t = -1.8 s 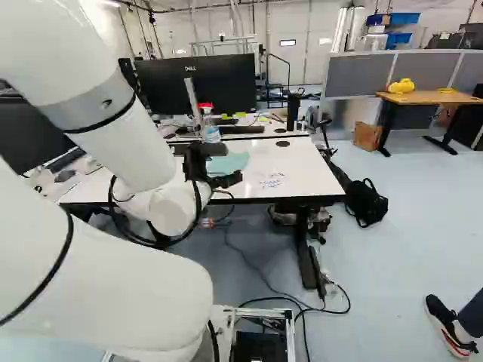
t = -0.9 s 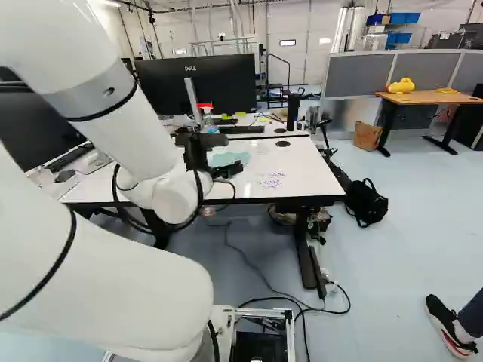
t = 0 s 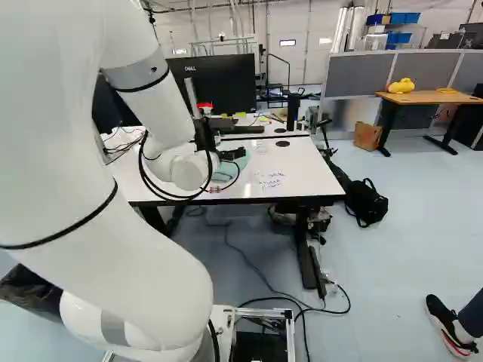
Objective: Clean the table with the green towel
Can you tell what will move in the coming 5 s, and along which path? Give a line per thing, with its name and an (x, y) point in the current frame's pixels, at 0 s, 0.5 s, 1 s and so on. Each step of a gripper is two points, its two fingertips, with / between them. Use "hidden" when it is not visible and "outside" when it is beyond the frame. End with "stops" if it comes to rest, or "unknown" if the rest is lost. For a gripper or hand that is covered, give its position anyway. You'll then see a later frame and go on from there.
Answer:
green towel: (225, 165) (225, 165) (225, 165) (225, 165) (225, 165) (225, 165) (223, 164) (223, 163) (225, 158) (232, 152) (241, 149)
robot's right gripper: (213, 151)/(243, 151) (213, 146)/(242, 146) (214, 148)/(242, 147) (212, 154)/(238, 153) (213, 161)/(239, 160) (214, 162)/(239, 161) (224, 162)/(230, 162) (225, 160)/(229, 159) (230, 150)/(233, 150) (236, 141)/(240, 141) (245, 138)/(248, 138)

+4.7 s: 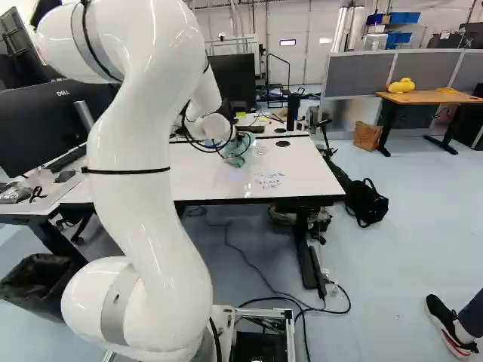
green towel: (237, 149) (243, 149) (250, 149) (257, 149) (257, 150) (258, 151) (259, 149) (261, 146) (260, 144) (255, 148) (256, 150)
robot's right gripper: (239, 140)/(242, 140) (248, 138)/(252, 138) (258, 138)/(261, 138) (260, 143)/(263, 143) (258, 155)/(262, 155) (259, 155)/(262, 155) (264, 151)/(267, 151) (266, 147)/(269, 147) (261, 145)/(264, 145) (254, 147)/(257, 147) (253, 151)/(257, 152)

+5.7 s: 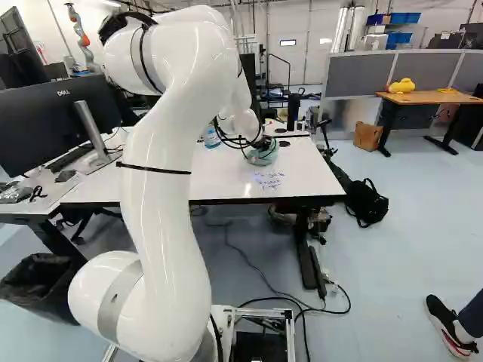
green towel: (262, 152) (266, 149) (264, 145) (258, 144) (254, 146) (254, 149) (257, 151) (260, 152) (259, 152) (254, 154) (248, 158)
robot's right gripper: (265, 152)/(268, 152) (267, 148)/(270, 149) (265, 145)/(268, 145) (257, 143)/(260, 143) (251, 146)/(254, 146) (251, 150)/(254, 150) (259, 151)/(262, 152) (264, 152)/(267, 152) (261, 148)/(265, 149) (253, 147)/(257, 147) (246, 151)/(249, 151)

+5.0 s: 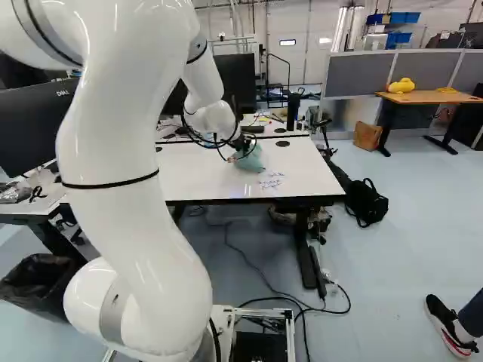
green towel: (248, 158) (244, 161) (244, 162) (244, 162) (245, 164) (250, 167) (256, 172) (262, 176) (264, 178) (264, 181) (264, 184)
robot's right gripper: (246, 151)/(249, 151) (241, 155)/(245, 155) (241, 155)/(245, 155) (241, 150)/(244, 150) (245, 154)/(249, 154) (252, 159)/(256, 159) (259, 164)/(263, 164) (269, 168)/(273, 169) (269, 169)/(273, 170) (267, 174)/(272, 175) (266, 179)/(270, 180)

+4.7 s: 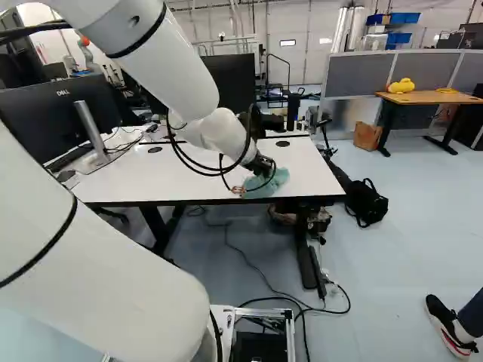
green towel: (264, 183) (264, 185) (266, 185) (269, 185) (274, 184) (282, 181) (283, 178) (275, 177) (270, 180) (271, 184) (271, 188)
robot's right gripper: (267, 176)/(271, 177) (266, 180)/(270, 181) (271, 184)/(275, 185) (273, 185)/(277, 186) (281, 186)/(285, 188) (291, 182)/(296, 184) (287, 176)/(291, 177) (276, 173)/(280, 174) (266, 175)/(270, 176) (263, 182)/(268, 183) (272, 186)/(276, 187)

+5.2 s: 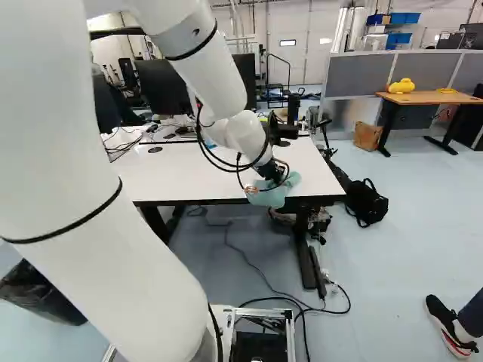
green towel: (272, 189) (274, 185) (269, 181) (263, 183) (258, 187) (254, 190) (261, 190) (269, 189) (263, 188) (254, 187) (248, 186)
robot's right gripper: (277, 185)/(281, 186) (278, 179)/(283, 180) (270, 173)/(274, 174) (259, 172)/(263, 173) (252, 177)/(256, 178) (256, 183)/(260, 183) (268, 184)/(273, 185) (277, 184)/(281, 185) (269, 176)/(274, 177) (257, 175)/(261, 176) (245, 172)/(249, 172)

